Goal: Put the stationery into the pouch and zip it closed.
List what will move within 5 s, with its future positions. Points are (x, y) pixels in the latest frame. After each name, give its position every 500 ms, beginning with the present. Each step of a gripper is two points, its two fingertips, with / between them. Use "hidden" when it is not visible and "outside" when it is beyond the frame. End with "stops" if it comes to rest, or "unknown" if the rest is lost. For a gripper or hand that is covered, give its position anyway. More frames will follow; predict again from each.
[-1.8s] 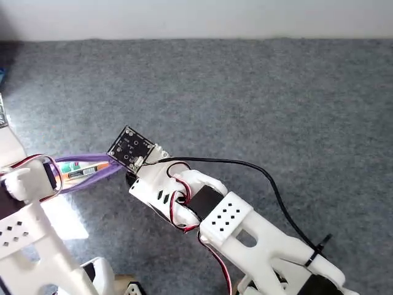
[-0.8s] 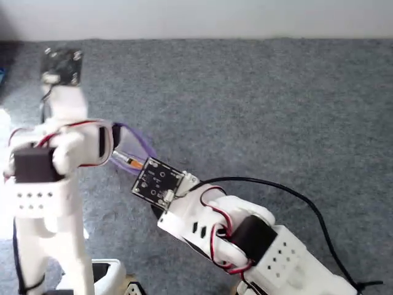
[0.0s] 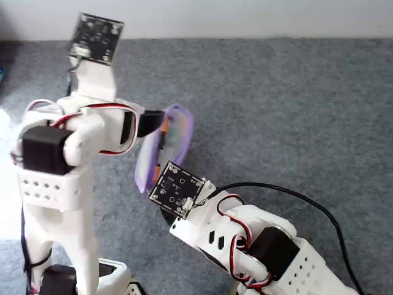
purple-trimmed mesh pouch: (165, 149) (185, 139) (185, 129) (186, 127) (187, 125) (183, 119) (177, 115) (168, 120) (160, 126) (160, 126) (166, 146)
left gripper: (120, 103)/(166, 112) (115, 98)/(161, 112) (122, 138)/(164, 155) (136, 139)/(175, 157) (154, 135)/(178, 148) (165, 137)/(174, 142) (164, 136)/(169, 139) (155, 143)/(159, 146) (144, 151)/(149, 155) (144, 152)/(149, 155) (147, 149)/(181, 163)
right gripper: (158, 195)/(163, 191) (169, 159)/(173, 155) (177, 145)/(181, 142) (177, 145)/(182, 141) (182, 144)/(186, 140) (192, 130)/(197, 126) (204, 102)/(208, 98) (229, 69)/(233, 66) (264, 48)/(269, 45) (275, 61)/(280, 58) (291, 84)/(296, 82)

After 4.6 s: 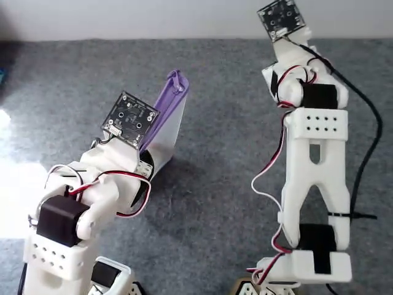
purple-trimmed mesh pouch: (160, 126) (167, 151) (183, 173) (210, 215) (210, 215) (210, 215) (209, 215) (207, 216) stops
left gripper: (144, 152)/(149, 155) (148, 148)/(189, 165) (146, 143)/(193, 157) (119, 130)/(170, 138) (95, 151)/(122, 149) (106, 159)/(117, 159) (117, 174)/(121, 174) (115, 183)/(119, 183) (111, 195)/(116, 195) (112, 199)/(116, 199) (107, 200)/(112, 200)
right gripper: (276, 63)/(281, 60) (295, 89)/(300, 87) (332, 111)/(337, 110) (338, 125)/(344, 125) (303, 162)/(309, 162) (281, 177)/(285, 176) (266, 195)/(270, 193) (261, 206)/(265, 204) stops

